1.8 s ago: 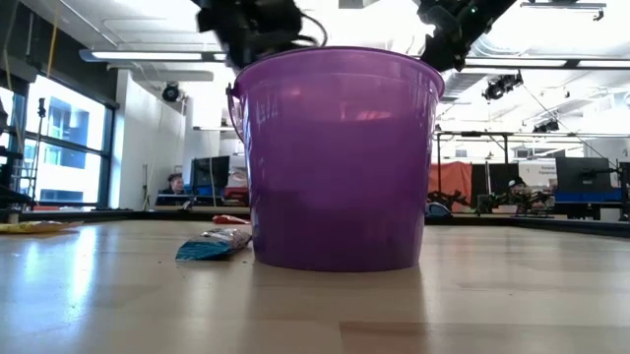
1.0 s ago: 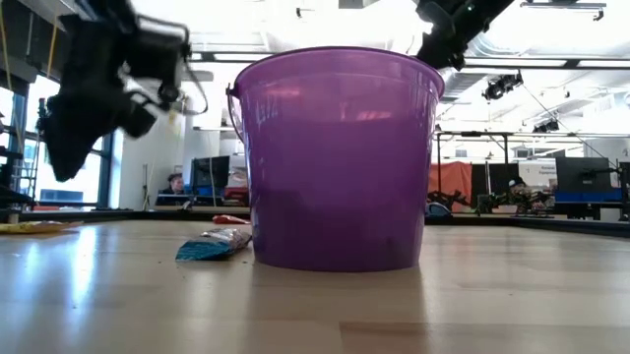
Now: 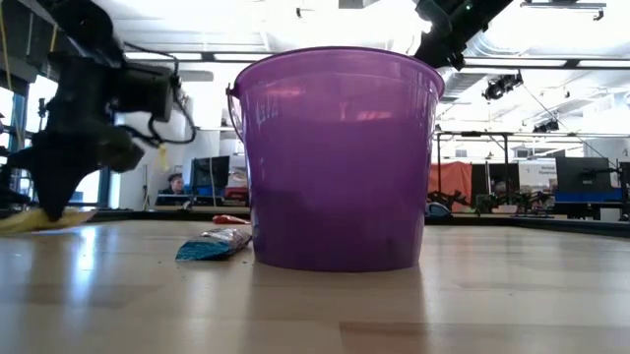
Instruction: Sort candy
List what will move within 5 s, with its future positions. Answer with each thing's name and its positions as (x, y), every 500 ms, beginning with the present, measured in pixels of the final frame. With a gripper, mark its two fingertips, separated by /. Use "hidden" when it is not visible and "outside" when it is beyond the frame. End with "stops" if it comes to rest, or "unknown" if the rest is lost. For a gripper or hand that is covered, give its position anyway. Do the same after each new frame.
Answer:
robot's left gripper: (46, 220)/(47, 220) (222, 114)/(222, 114) (312, 124)/(312, 124) (315, 174)/(315, 174) (319, 151)/(326, 142) (306, 95)/(312, 84) (268, 98)/(272, 86) (240, 122)/(244, 110) stops
robot's right gripper: (404, 76)/(404, 76) (404, 76)/(404, 76) (404, 76)/(404, 76) (404, 76)/(404, 76) (404, 76)/(404, 76) (389, 78)/(389, 78) (419, 112)/(419, 112) (573, 126)/(579, 145) outside outside outside

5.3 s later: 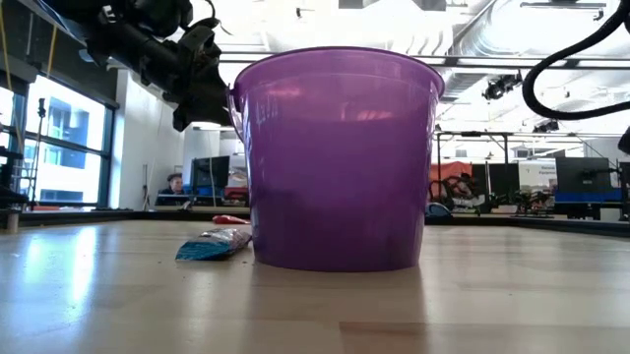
robot's left gripper: (239, 123)/(243, 111) (235, 111)/(240, 99) (232, 107)/(237, 95) (232, 107)/(237, 95) (231, 108)/(236, 97) (231, 108)/(236, 98) (230, 107)/(235, 98) (196, 85)/(196, 85) (147, 95)/(147, 95) (63, 113)/(63, 113) outside
robot's right gripper: outside outside (397, 111)/(397, 111) (343, 132)/(343, 132) (335, 183)/(335, 183) (330, 179)/(336, 183) (313, 139)/(318, 143) (328, 122)/(328, 122) (383, 105)/(383, 105) (396, 94)/(396, 94) (398, 96)/(398, 96)

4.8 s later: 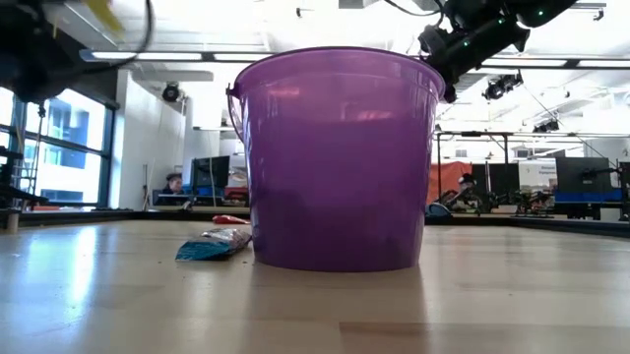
robot's left gripper: outside outside outside outside outside (1, 155)/(2, 154) (268, 74)/(269, 74) (326, 69)/(326, 68) (325, 67)/(325, 66) (329, 116)/(329, 116) (319, 144)/(319, 143)

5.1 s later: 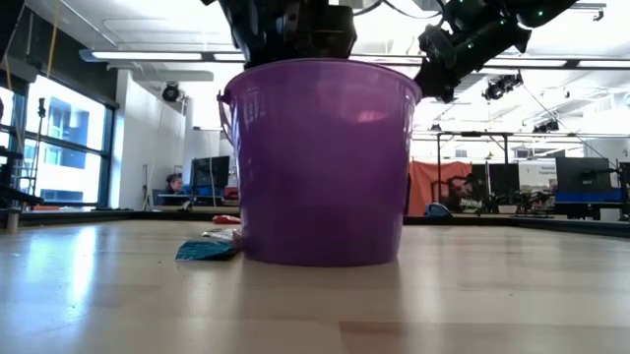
robot's left gripper: (319, 145)/(319, 145) (319, 138)/(322, 130) (355, 45)/(358, 33) (325, 32)/(325, 32) (277, 81)/(277, 81) (234, 143)/(236, 143) (203, 193)/(209, 193) (212, 208)/(219, 208) (212, 221)/(219, 222) (218, 222)/(220, 222) (226, 199)/(226, 199)

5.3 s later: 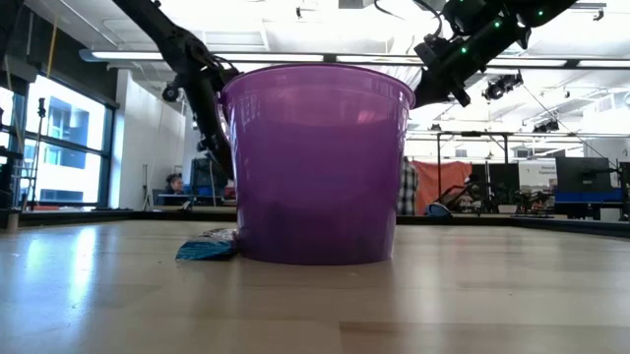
robot's left gripper: (233, 178)/(233, 178) (240, 177)/(240, 177) (250, 144)/(250, 144) (295, 120)/(295, 120) (304, 154)/(304, 154) (304, 164)/(304, 164) (303, 165)/(305, 163) (305, 138)/(307, 137) (309, 149)/(309, 149) (309, 136)/(309, 136) (268, 119)/(268, 119)

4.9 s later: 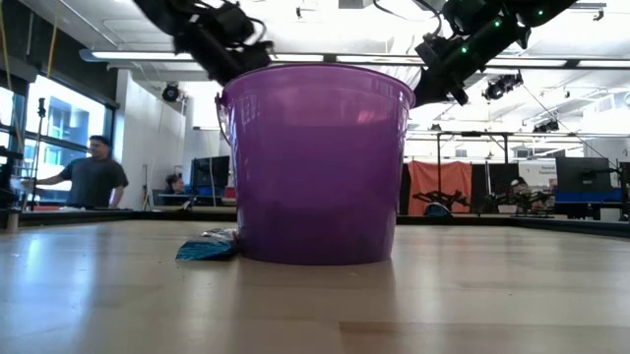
robot's left gripper: (280, 119)/(280, 119) (205, 109)/(205, 109) (123, 96)/(123, 96) outside outside outside outside outside (188, 94)/(188, 94) (299, 85)/(299, 85) (320, 129)/(320, 129)
robot's right gripper: (405, 107)/(405, 107) (402, 102)/(402, 102) (397, 96)/(397, 96) (390, 89)/(390, 89) (385, 83)/(385, 83) stops

